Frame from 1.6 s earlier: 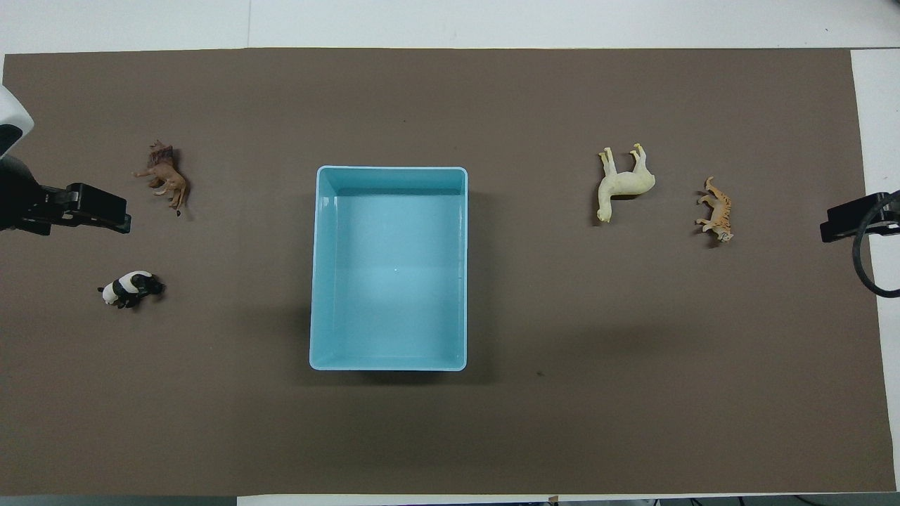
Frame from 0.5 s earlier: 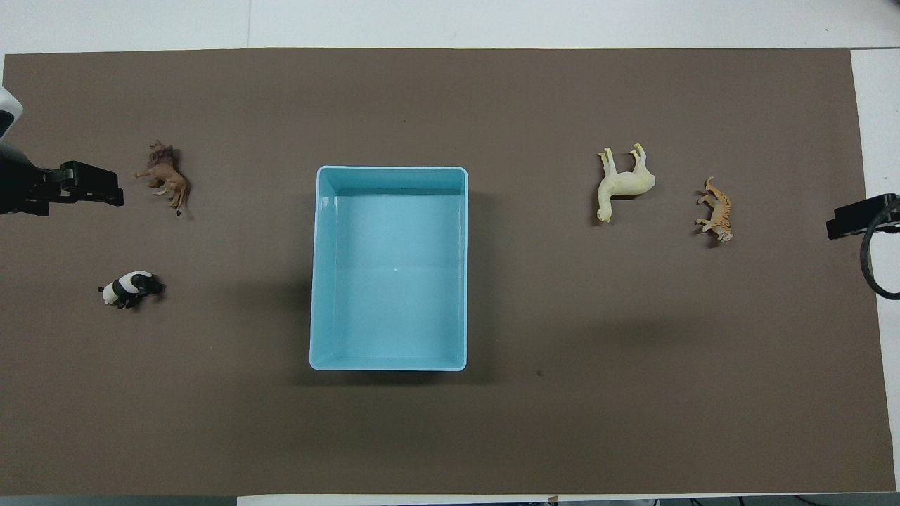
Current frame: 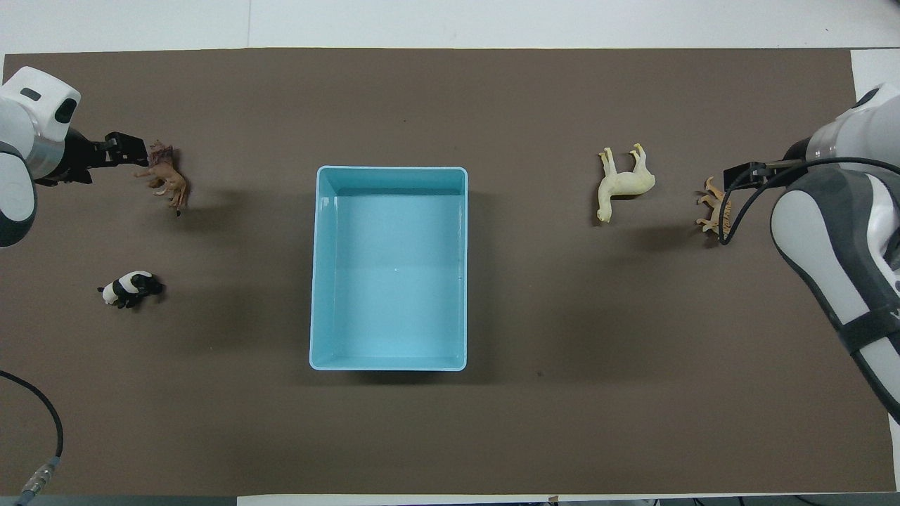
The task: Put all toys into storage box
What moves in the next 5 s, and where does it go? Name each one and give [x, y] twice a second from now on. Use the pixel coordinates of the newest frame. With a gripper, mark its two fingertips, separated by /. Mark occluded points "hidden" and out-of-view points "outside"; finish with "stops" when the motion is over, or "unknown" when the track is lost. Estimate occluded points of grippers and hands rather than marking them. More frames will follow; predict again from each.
brown toy lion: [166, 177] [166, 177] [165, 178] [158, 180] [170, 174] [252, 186] [375, 245] [380, 263] [377, 266] stops
orange toy tiger: [717, 212] [717, 212] [717, 212] [716, 210] [716, 200] [712, 164] [628, 157] [514, 190] hidden [419, 226] [419, 226]
robot's left gripper: [135, 159]/[80, 174] [165, 147]/[119, 168] [176, 176]/[132, 197] [178, 178]/[142, 198] [167, 172]/[153, 182] [277, 168]/[264, 184] [372, 213]/[341, 244] [247, 203]/[191, 238] [129, 243]/[67, 244] [127, 272]/[73, 250] [143, 286]/[94, 266]
robot's right gripper: [799, 183]/[738, 186] [757, 184]/[705, 184] [743, 207]/[694, 207] [734, 218]/[697, 217] [724, 212]/[707, 211] [731, 166]/[712, 163] [640, 166]/[622, 159] [537, 187]/[520, 177] [435, 230]/[403, 214] [518, 189]/[459, 176] [629, 160]/[574, 150]

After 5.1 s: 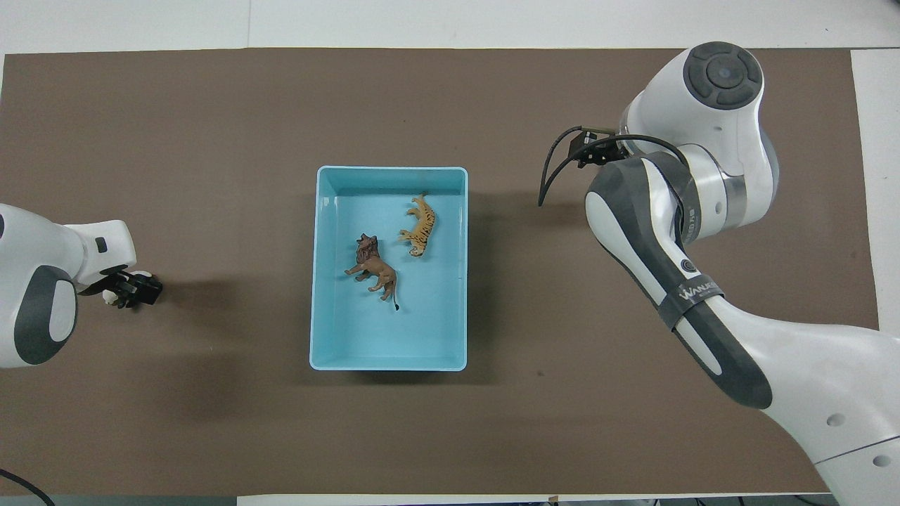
orange toy tiger: [419, 226] [419, 226] [419, 226] [419, 226] [419, 226] [419, 226] [419, 226] hidden hidden [402, 233] [404, 233]
cream toy llama: hidden hidden [623, 181] [623, 181] [623, 180] [618, 179] [519, 180] [427, 212] [430, 249] [430, 263] [430, 263]
black and white toy panda: [132, 288] [132, 288] [132, 288] [132, 288] [131, 291] [128, 298] [128, 313] [111, 301] [123, 284] [225, 253] [351, 237]
robot's left gripper: [148, 291]/[100, 270] [160, 295]/[113, 274] [163, 296]/[117, 275] [162, 294]/[115, 275] [162, 293]/[114, 274] [159, 294]/[121, 279] [153, 295]/[127, 287] [137, 280]/[109, 273] [141, 262]/[111, 258] [233, 221]/[203, 230] [364, 198]/[342, 217]
robot's right gripper: [637, 174]/[584, 164] [657, 201]/[607, 189] [636, 201]/[588, 187] [631, 204]/[585, 190] [622, 205]/[590, 195] [611, 199]/[597, 195] [523, 191]/[506, 184] [401, 238]/[385, 229] [436, 252]/[388, 230] [579, 163]/[519, 151] [736, 125]/[665, 114]

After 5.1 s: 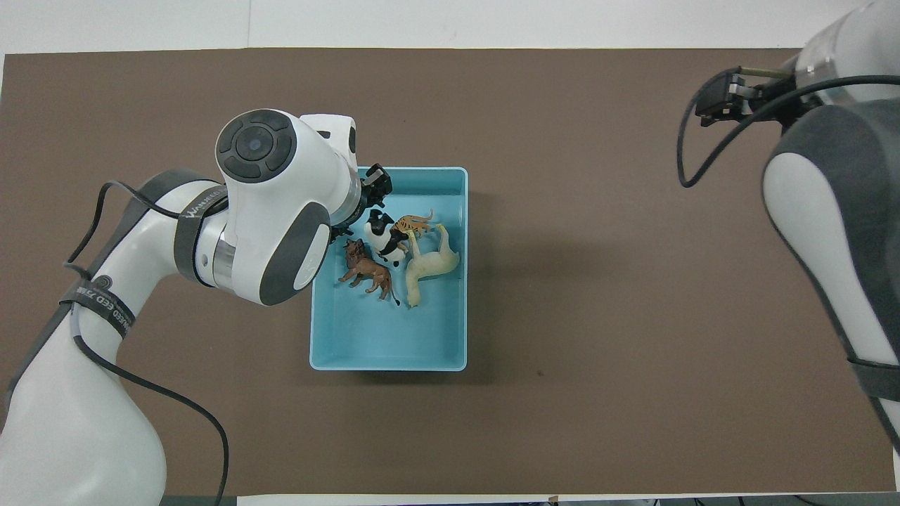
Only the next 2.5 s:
black and white toy panda: [384, 236] [355, 222] stops
robot's left gripper: [376, 200]/[348, 227] [285, 176]/[239, 216] [100, 228]/[27, 248] [108, 243]/[35, 251] [114, 242]/[41, 249] [108, 241]/[34, 248]
robot's right gripper: [790, 131]/[714, 119] [874, 168]/[792, 153] [826, 203]/[756, 193] [839, 206]/[766, 195] [853, 200]/[779, 189] [866, 204]/[792, 206]

